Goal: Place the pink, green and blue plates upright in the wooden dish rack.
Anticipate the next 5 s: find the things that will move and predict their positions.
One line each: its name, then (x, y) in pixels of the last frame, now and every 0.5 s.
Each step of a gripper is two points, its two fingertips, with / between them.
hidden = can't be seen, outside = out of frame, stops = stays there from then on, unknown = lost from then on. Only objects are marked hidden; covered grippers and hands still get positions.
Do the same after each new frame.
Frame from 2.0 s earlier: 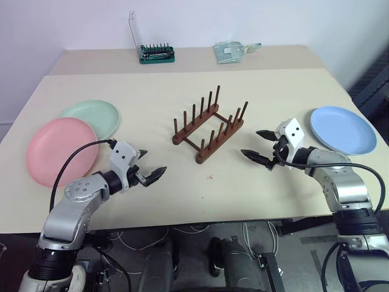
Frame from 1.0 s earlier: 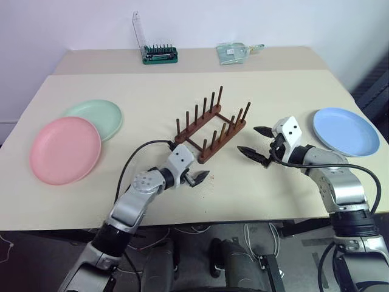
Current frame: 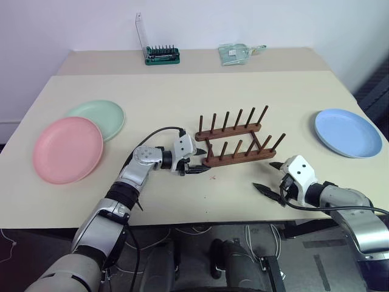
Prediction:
wooden dish rack: (236, 141) (235, 141) (234, 135) (228, 123) stops
pink plate: (64, 151) (64, 151) (64, 151) (63, 151) (60, 157) (63, 153) (77, 137) (96, 120) (175, 71) (197, 62) (215, 53)
left gripper: (207, 152)/(211, 168) (196, 164)/(199, 172) (211, 161)/(215, 165) (199, 141)/(202, 144) (135, 144)/(140, 149) (18, 151)/(29, 164) (39, 148)/(45, 152) (64, 140)/(64, 136) (135, 71)/(138, 68) (153, 62)/(159, 59) (129, 58)/(145, 53)
right gripper: (269, 163)/(252, 183) (264, 167)/(257, 174) (253, 151)/(250, 153) (250, 141)/(247, 144) (237, 150)/(233, 158) (222, 143)/(212, 164) (220, 140)/(211, 164) (216, 134)/(208, 162) (190, 86)/(185, 121) (189, 95)/(189, 111) (209, 88)/(209, 92)

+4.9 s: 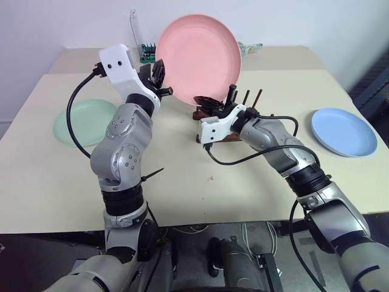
pink plate: (198, 60) (263, 34) (266, 64) (268, 92) (268, 96) stops
green plate: (87, 123) (87, 123) (87, 123) (87, 123) (87, 123) (89, 122) (90, 122) (123, 86) (186, 58) (194, 56) (216, 50)
left gripper: (148, 63)/(162, 59) (74, 44)/(100, 36) (141, 114)/(157, 119) (181, 157)/(192, 169) (164, 151)/(174, 160) (83, 147)/(90, 139) (75, 143)/(77, 137) (99, 106)/(99, 102) (149, 74)/(151, 71) (157, 72)/(160, 69) (82, 32)/(111, 11)
right gripper: (194, 97)/(196, 102) (252, 61)/(246, 64) (264, 69)/(260, 71) (270, 82)/(266, 83) (283, 64)/(262, 74) (199, 101)/(191, 131) (186, 117)/(181, 148) (195, 105)/(189, 136) (195, 86)/(191, 116) (193, 96)/(196, 101) (207, 80)/(206, 85)

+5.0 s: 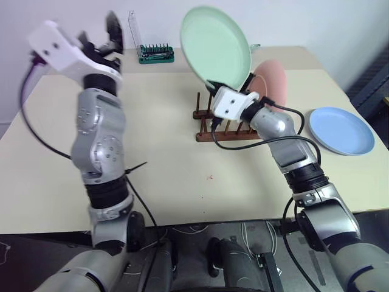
green plate: (216, 50) (231, 61) (239, 80) (241, 97) (241, 97) (239, 97) (239, 97) (239, 97) (239, 97) (242, 97) (248, 98)
blue plate: (344, 131) (344, 131) (344, 131) (344, 131) (344, 131) (344, 131) (346, 130) (334, 91) (256, 74) (211, 76) (211, 95)
left gripper: (82, 32)/(111, 11) (151, 103)/(172, 108) (183, 133)/(201, 148) (188, 134)/(206, 150) (195, 136)/(212, 154) (204, 139)/(219, 158) (203, 140)/(218, 159) (195, 138)/(212, 156) (175, 129)/(193, 145) (165, 125)/(184, 139) (170, 127)/(189, 142)
right gripper: (207, 80)/(206, 85) (228, 69)/(225, 71) (238, 71)/(233, 73) (249, 74)/(237, 77) (297, 82)/(278, 94) (330, 113)/(310, 131) (325, 129)/(319, 136) (312, 99)/(308, 103) (249, 68)/(245, 71) (212, 60)/(208, 61) (221, 58)/(210, 59)

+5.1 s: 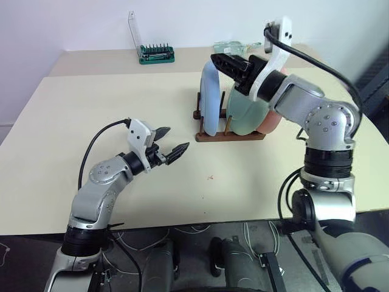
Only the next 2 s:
green plate: (249, 98) (249, 98) (250, 98) (238, 99) (235, 99)
left gripper: (171, 128)/(190, 142) (178, 136)/(196, 152) (194, 139)/(210, 157) (194, 140)/(211, 158) (183, 139)/(199, 156)
right gripper: (224, 54)/(211, 55) (265, 91)/(261, 94) (274, 115)/(272, 118) (250, 112)/(249, 116) (284, 154)/(282, 156)

